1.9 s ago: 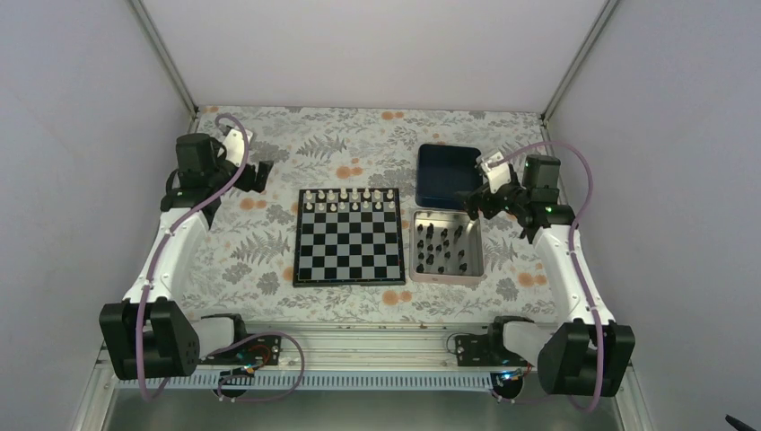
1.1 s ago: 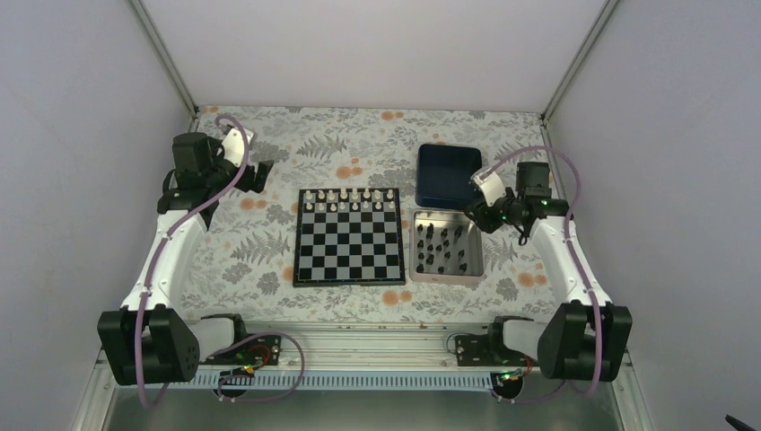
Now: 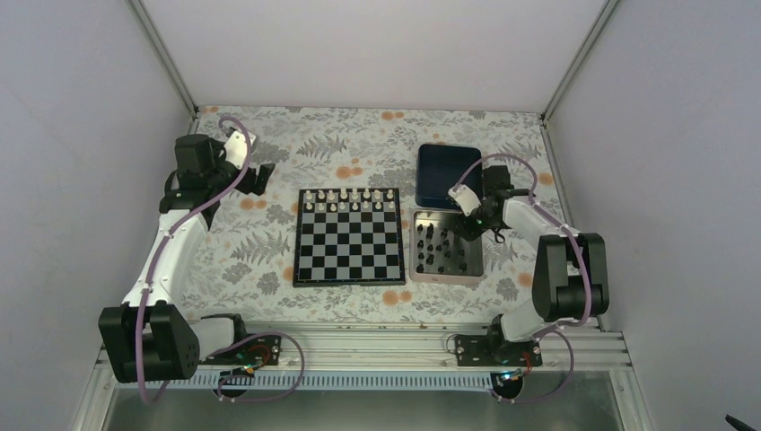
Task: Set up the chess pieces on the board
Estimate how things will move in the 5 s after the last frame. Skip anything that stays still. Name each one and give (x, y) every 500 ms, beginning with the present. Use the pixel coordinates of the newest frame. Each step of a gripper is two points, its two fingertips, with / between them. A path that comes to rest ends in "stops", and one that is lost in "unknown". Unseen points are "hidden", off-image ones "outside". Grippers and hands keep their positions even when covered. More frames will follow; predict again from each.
black chess piece: (459, 231) (459, 231) hidden hidden hidden hidden hidden (356, 271) stops
robot's left gripper: (239, 148)/(274, 166) (238, 151)/(272, 169) (234, 151)/(269, 170) (229, 153)/(265, 170) (222, 160)/(260, 176) stops
robot's right gripper: (454, 231)/(462, 225) (458, 229)/(460, 227) (426, 207)/(428, 205) (359, 228)/(359, 225) (351, 263)/(351, 260) (352, 268)/(352, 265) (350, 272)/(350, 269) (354, 270)/(354, 267) (358, 280)/(359, 261) (423, 220)/(432, 203) (448, 239)/(455, 230)

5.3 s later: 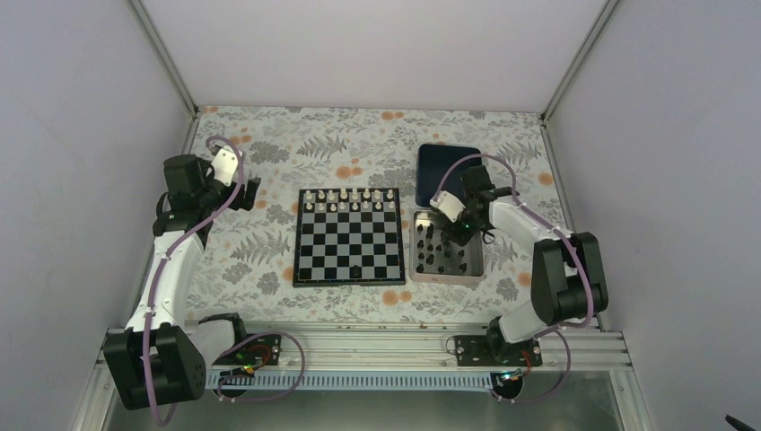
black chess piece: (444, 233) (444, 233) (444, 233) (444, 233) hidden hidden hidden hidden (304, 274) stops
robot's right gripper: (446, 237)/(453, 229) (443, 230)/(449, 223) (443, 233)/(448, 228) (444, 232)/(445, 230) (424, 198)/(426, 196) (354, 222)/(355, 220) (313, 255)/(313, 252) (305, 271)/(305, 269) (305, 276)/(304, 271) (319, 258)/(318, 244) (416, 216)/(421, 208)

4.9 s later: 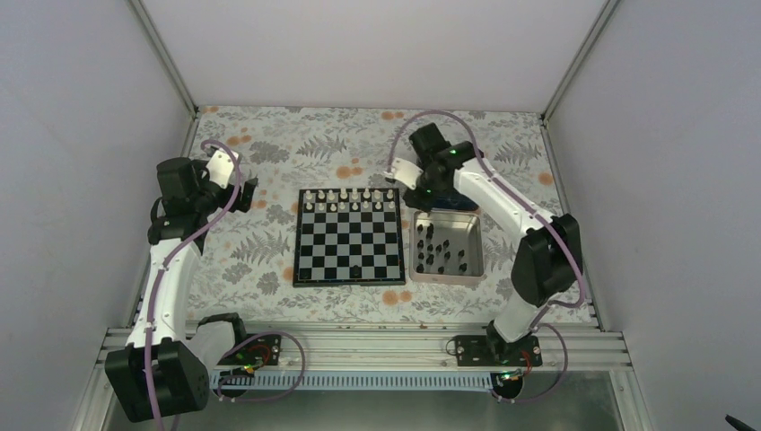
black chess piece: (430, 229) (430, 229) (430, 229) (430, 229) (430, 229) (430, 229) hidden hidden hidden (307, 260) (307, 260)
robot's right gripper: (407, 206)/(412, 195) (429, 228)/(433, 222) (430, 227)/(434, 221) (430, 229)/(435, 224) (430, 229)/(433, 225) (433, 227)/(434, 226) (385, 191)/(386, 189) (316, 233)/(316, 231) (306, 258)/(306, 256) stops

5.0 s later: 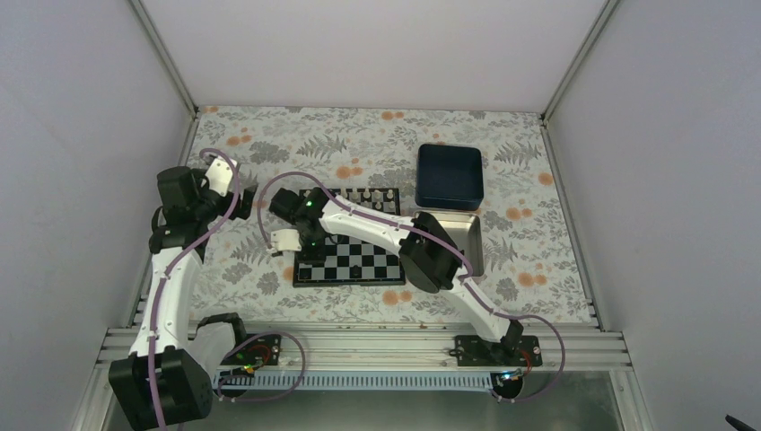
black chess piece: hidden hidden (429, 236) (429, 236) (429, 236) (429, 236) hidden hidden hidden (379, 270) (380, 272)
robot's right gripper: (308, 261)/(308, 258) (318, 247)/(318, 234) (404, 200)/(411, 187) (429, 230)/(437, 218) (434, 232)/(442, 222) (430, 237)/(438, 228) (431, 236)/(433, 235) (409, 225)/(410, 223) (387, 257)/(388, 255) (381, 268)/(381, 266) (382, 273)/(382, 271)

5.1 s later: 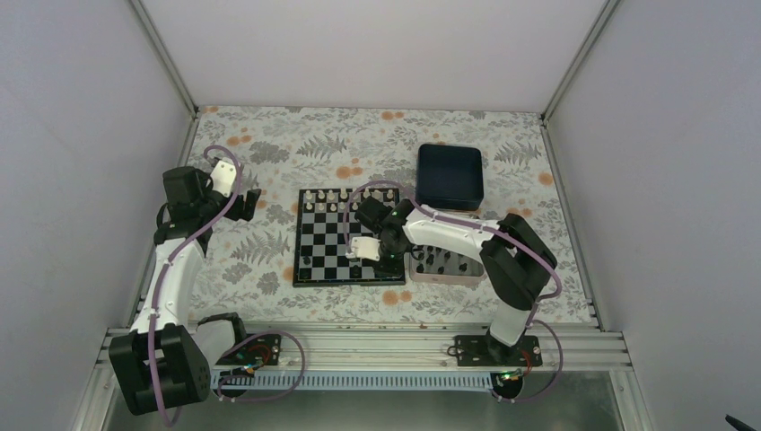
black chess piece: (307, 260) (307, 260) (307, 260) (307, 260) (307, 260) (308, 261) (316, 266) (317, 271) stops
robot's right gripper: (382, 274)/(382, 270) (369, 257)/(371, 240) (317, 241)/(318, 226) (307, 258)/(307, 243) (306, 262)/(306, 254) (306, 260)/(306, 258) (318, 266)/(318, 265) (316, 272)/(316, 271) (318, 276)/(317, 262) (378, 205)/(384, 185) (429, 243)/(437, 227)

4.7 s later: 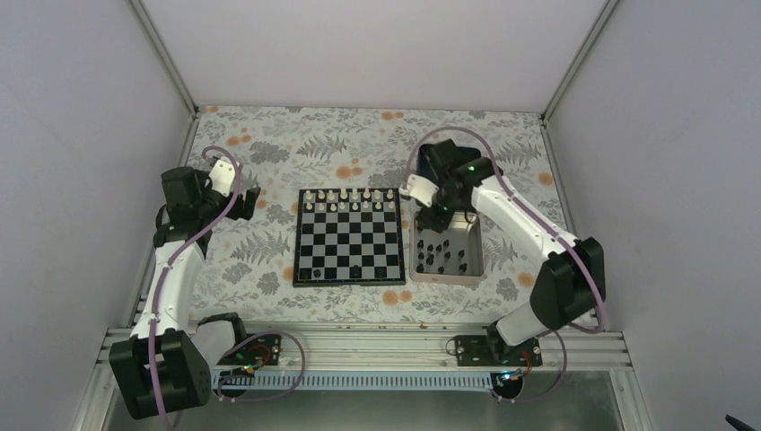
black chess piece: (429, 258) (429, 258) (429, 258) (429, 258) (429, 258) (429, 258) hidden hidden hidden (340, 271) (341, 273)
robot's right gripper: (421, 226)/(430, 208) (429, 247)/(437, 233) (430, 257)/(437, 243) (429, 258)/(433, 250) (430, 260)/(433, 254) (431, 258)/(432, 255) (388, 226)/(389, 222) (346, 260)/(346, 257) (341, 269)/(341, 265) (340, 272)/(340, 269) (341, 276)/(341, 265)

